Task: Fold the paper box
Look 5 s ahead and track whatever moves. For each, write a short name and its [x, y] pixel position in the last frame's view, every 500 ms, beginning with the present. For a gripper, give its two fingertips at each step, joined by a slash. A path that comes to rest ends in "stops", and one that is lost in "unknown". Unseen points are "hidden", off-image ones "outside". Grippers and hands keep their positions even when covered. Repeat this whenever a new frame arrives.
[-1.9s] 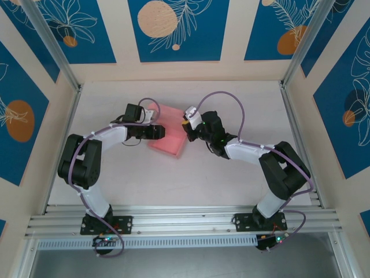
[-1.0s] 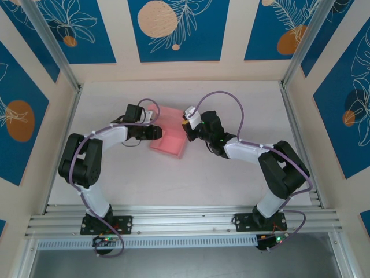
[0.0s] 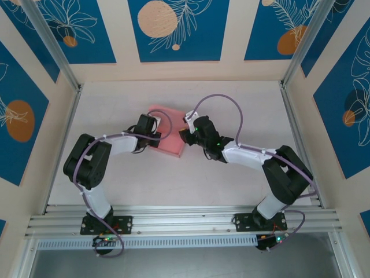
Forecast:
pink paper box: [168, 130] [166, 127] [165, 126] [165, 125] [164, 125] [164, 124] [163, 124] [162, 124] [161, 123] [160, 122] [162, 125]
robot's left gripper: [155, 137]/[156, 137] [153, 135]/[154, 136] [153, 135]/[154, 135] [152, 133]/[153, 133] [150, 133]/[154, 133] [151, 133]/[152, 134] [147, 132]/[152, 133] [146, 140]/[154, 140] [147, 139]/[150, 139] [146, 138]/[148, 138] [140, 130]/[156, 129]
robot's right gripper: [182, 130]/[191, 125] [185, 141]/[198, 142] [179, 142]/[189, 143] [181, 140]/[183, 140] stops

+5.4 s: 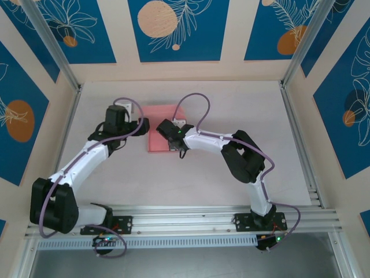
pink paper box: [164, 127] [165, 127] [169, 126] [172, 125] [173, 124] [173, 125] [173, 126] [173, 127] [174, 123] [174, 123] [172, 130]
robot's left gripper: [129, 123]/[146, 122] [141, 122]/[150, 124] [149, 121]/[149, 121] [153, 119]/[153, 119] [154, 118]/[154, 118] [154, 118]/[154, 118] [159, 116]/[159, 116] [157, 119]/[157, 119] [160, 115]/[160, 115] [161, 119]/[161, 119] [160, 125]/[160, 125]
robot's right gripper: [181, 142]/[182, 142] [183, 142]/[183, 142] [178, 139]/[188, 137] [189, 112]/[201, 110] [187, 114]/[197, 111] [185, 112]/[192, 110] [190, 112]/[191, 112] [187, 116]/[187, 116] [186, 111]/[186, 110] [188, 116]/[188, 116] [187, 120]/[187, 119]

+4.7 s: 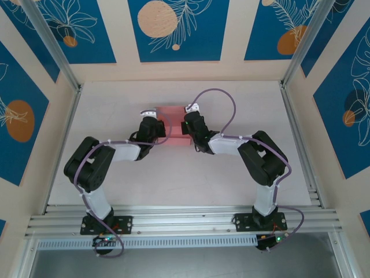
pink paper box: [173, 126] [172, 132] [170, 139] [170, 142] [180, 132] [193, 135] [192, 152] [189, 156] [188, 157] stops
robot's left gripper: [161, 122]/[161, 122] [160, 126]/[160, 126] [157, 132]/[158, 132] [155, 137]/[156, 137] [165, 130]/[166, 130] [180, 130]/[180, 130] [179, 147]/[179, 147] [177, 150]/[177, 150] [180, 148]/[180, 148] [177, 149]/[180, 150] [171, 157]/[189, 164]
robot's right gripper: [188, 118]/[188, 118] [186, 121]/[187, 121] [183, 134]/[184, 134] [181, 136]/[182, 136] [191, 123]/[192, 123] [208, 123]/[209, 123] [210, 144]/[210, 144] [207, 148]/[208, 147] [207, 142]/[209, 142] [205, 149]/[206, 149] [202, 154]/[203, 154]

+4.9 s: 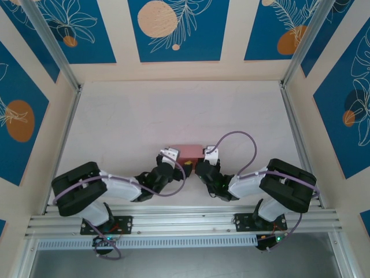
pink paper box: [187, 158] [183, 159] [181, 159] [180, 158] [180, 157] [180, 157] [180, 156] [178, 155] [175, 155] [173, 154] [171, 153]
robot's left gripper: [172, 155]/[189, 162] [165, 163]/[182, 173] [155, 163]/[172, 174] [150, 145]/[169, 150] [157, 148]/[175, 154] [157, 150]/[174, 155] [156, 153]/[173, 157] [154, 154]/[168, 157] [146, 158]/[161, 158] [145, 159]/[157, 158] [148, 156]/[154, 154]
robot's right gripper: [202, 154]/[204, 154] [199, 153]/[200, 153] [197, 153]/[199, 153] [195, 157]/[197, 156] [191, 157]/[203, 154] [196, 150]/[212, 147] [192, 145]/[205, 144] [189, 152]/[197, 151] [186, 152]/[194, 151] [185, 150]/[196, 150] [182, 153]/[191, 155]

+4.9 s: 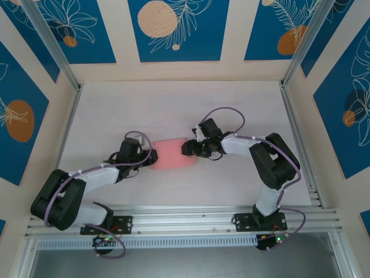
pink paper box: [172, 153] [170, 153] [168, 153] [171, 150] [173, 151] [175, 151] [177, 152] [179, 152] [179, 149] stops
robot's left gripper: [148, 156]/[155, 154] [149, 152]/[150, 151] [147, 152]/[149, 150] [137, 142]/[152, 148] [158, 153]/[168, 173] [162, 146]/[168, 163] [166, 153]/[168, 161] [166, 152]/[168, 159] [167, 151]/[168, 157] [169, 150]/[171, 161] [169, 145]/[172, 155]
robot's right gripper: [183, 152]/[193, 153] [178, 152]/[186, 155] [175, 152]/[180, 155] [181, 150]/[185, 154] [186, 149]/[189, 154] [188, 150]/[191, 156] [189, 147]/[194, 156] [208, 137]/[214, 150] [212, 140]/[221, 148] [200, 132]/[212, 134] [195, 132]/[206, 131]

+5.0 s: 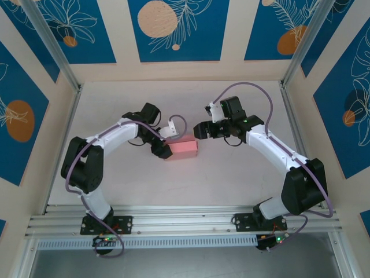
pink paper box: [180, 148] [180, 146] [179, 145] [179, 143] [179, 142] [179, 141] [178, 141] [178, 140] [178, 139] stops
robot's left gripper: [169, 145]/[172, 155] [170, 144]/[172, 151] [169, 143]/[172, 151] [169, 143]/[172, 151] [169, 142]/[172, 149] [169, 142]/[172, 149] [169, 141]/[172, 148] [168, 140]/[171, 147] [168, 140]/[171, 147] [168, 139]/[171, 147] [164, 131]/[170, 142]
robot's right gripper: [195, 132]/[206, 131] [193, 134]/[203, 131] [193, 132]/[201, 130] [196, 133]/[199, 132] [193, 132]/[195, 131] [192, 129]/[198, 128] [193, 126]/[200, 121] [192, 132]/[196, 128] stops

